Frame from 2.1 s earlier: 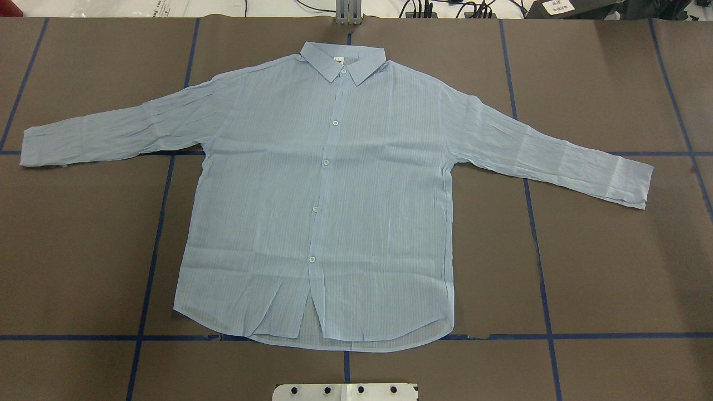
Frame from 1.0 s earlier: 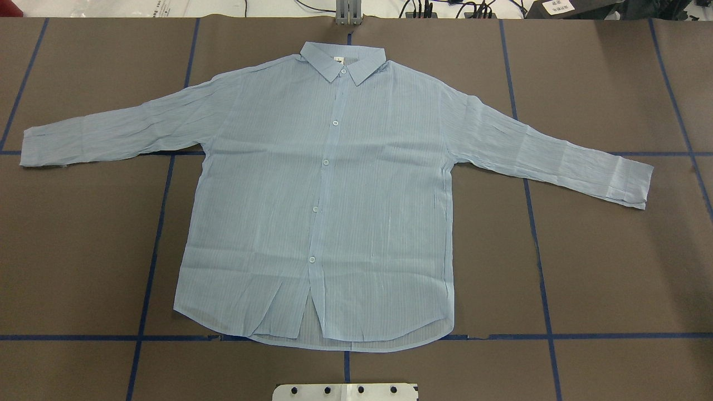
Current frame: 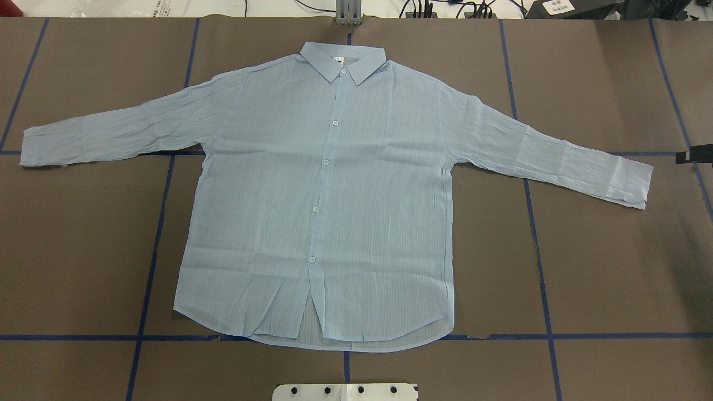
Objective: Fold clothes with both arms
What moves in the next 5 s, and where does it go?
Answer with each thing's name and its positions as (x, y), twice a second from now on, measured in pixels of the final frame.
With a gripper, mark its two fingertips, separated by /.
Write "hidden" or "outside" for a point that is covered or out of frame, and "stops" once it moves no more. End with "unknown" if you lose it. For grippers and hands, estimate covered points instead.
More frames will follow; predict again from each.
light blue button-up shirt: (332, 189) (332, 189) (332, 189) (332, 189) (332, 189) (331, 189) (330, 189) (327, 189) (318, 189) (310, 190) (305, 192)
robot's right gripper: (677, 159)/(711, 163) (642, 172)/(672, 177) (630, 182)/(655, 186) (625, 188)/(649, 191) (625, 189)/(643, 191) (621, 186)/(623, 186) (624, 173)/(625, 173) (595, 128)/(595, 128) (486, 91)/(486, 91) (387, 92)/(388, 92) (328, 106)/(328, 106)

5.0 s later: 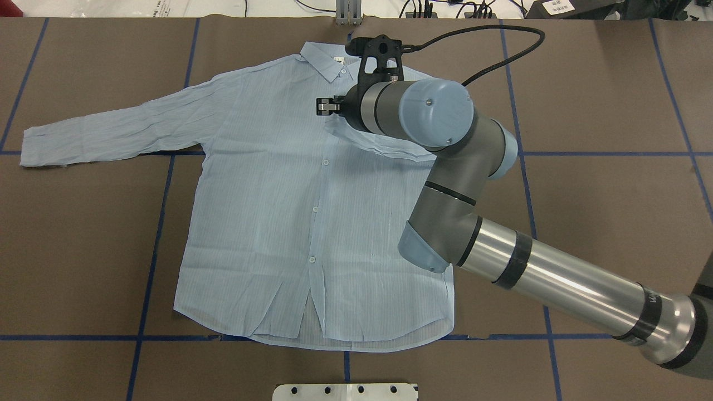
robot's left gripper: outside outside outside outside outside outside outside (15, 146)/(39, 147) (22, 152)/(45, 153) (17, 158)/(40, 159) (12, 162)/(36, 163)
robot's right gripper: (331, 105)/(331, 105) (300, 130)/(301, 130) (280, 140)/(287, 140) (259, 131)/(302, 131) (345, 71)/(389, 77) (481, 41)/(526, 41) (598, 42)/(643, 38) (642, 54)/(686, 51) (651, 64)/(696, 60) (657, 71)/(702, 67) (658, 72)/(704, 68)

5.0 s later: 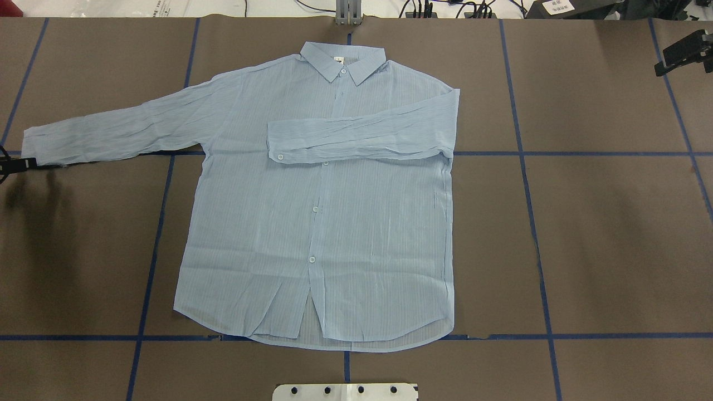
light blue button-up shirt: (305, 192) (305, 192) (305, 192) (305, 192) (305, 192) (306, 192) (306, 192) (312, 192) (317, 193) (322, 194) (325, 196)
robot's left gripper: (12, 162)/(36, 163) (17, 161)/(37, 162) (20, 159)/(40, 161) (20, 160)/(40, 161) (19, 161)/(40, 162) (24, 160)/(36, 161) (36, 160)/(37, 160) (79, 136)/(79, 136) (167, 74)/(167, 74) (276, 71)/(277, 71) (353, 110)/(353, 110)

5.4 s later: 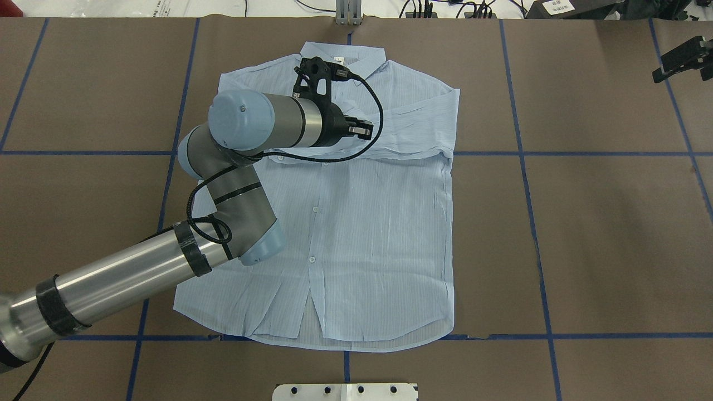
robot's left gripper: (375, 134)/(376, 134) (390, 153)/(392, 153) (361, 152)/(393, 170) (278, 150)/(310, 177) (199, 191)/(239, 202) (165, 253)/(206, 256) (167, 282)/(204, 284) (174, 291)/(192, 292) (178, 297)/(192, 298) (181, 303)/(193, 304) (190, 304)/(190, 304)
robot's right gripper: (656, 78)/(701, 76) (656, 78)/(701, 76) (647, 84)/(691, 82) (564, 137)/(611, 142) (476, 234)/(524, 245) (455, 277)/(502, 287) (454, 280)/(501, 290) (454, 281)/(502, 291) (454, 283)/(502, 292) (457, 284)/(504, 294) (457, 293)/(503, 303)

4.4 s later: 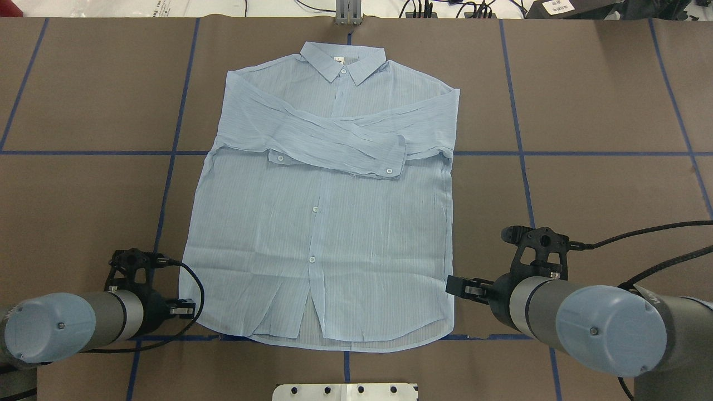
light blue button-up shirt: (328, 199) (328, 199) (328, 199) (329, 199) (330, 199) (330, 199) (330, 199) (331, 201) (335, 206) (338, 211) (351, 241)
robot's left gripper: (181, 303)/(193, 304) (189, 304)/(189, 304) (194, 301)/(194, 301) (197, 303)/(198, 303) (199, 306)/(199, 307) (198, 307)/(198, 307) (197, 308)/(197, 308) (198, 307)/(198, 307) (200, 308)/(200, 308) (208, 321)/(208, 321) (223, 362)/(223, 362)
robot's right gripper: (456, 284)/(504, 293) (458, 292)/(505, 302) (446, 301)/(487, 311) (442, 320)/(472, 327) (443, 331)/(469, 336) (440, 325)/(461, 329) (445, 318)/(458, 320) (445, 317)/(456, 319) (445, 313)/(445, 313) (470, 306)/(470, 306) (515, 336)/(515, 336)

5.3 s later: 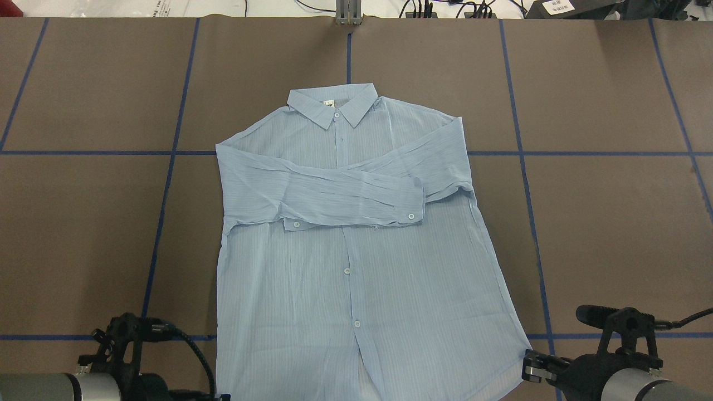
light blue button-up shirt: (359, 258) (359, 265) (350, 244) (348, 211) (347, 195) (346, 190) (345, 186) stops
robot's left gripper: (228, 397)/(228, 397) outside (245, 306)/(246, 306) (249, 212)/(250, 212) (240, 155)/(240, 155) (235, 147)/(235, 147) (229, 146)/(229, 146) (220, 133)/(221, 133) (215, 142)/(237, 142) (184, 183)/(223, 186) (191, 232)/(228, 233)
robot's right gripper: (527, 354)/(527, 354) (527, 347)/(527, 347) (472, 264)/(472, 264) (443, 173)/(443, 173) (451, 116)/(451, 116) (444, 112)/(444, 112) (447, 115)/(447, 115) (455, 113)/(456, 114) (451, 107)/(471, 111) (455, 102)/(493, 107) (455, 101)/(493, 106)

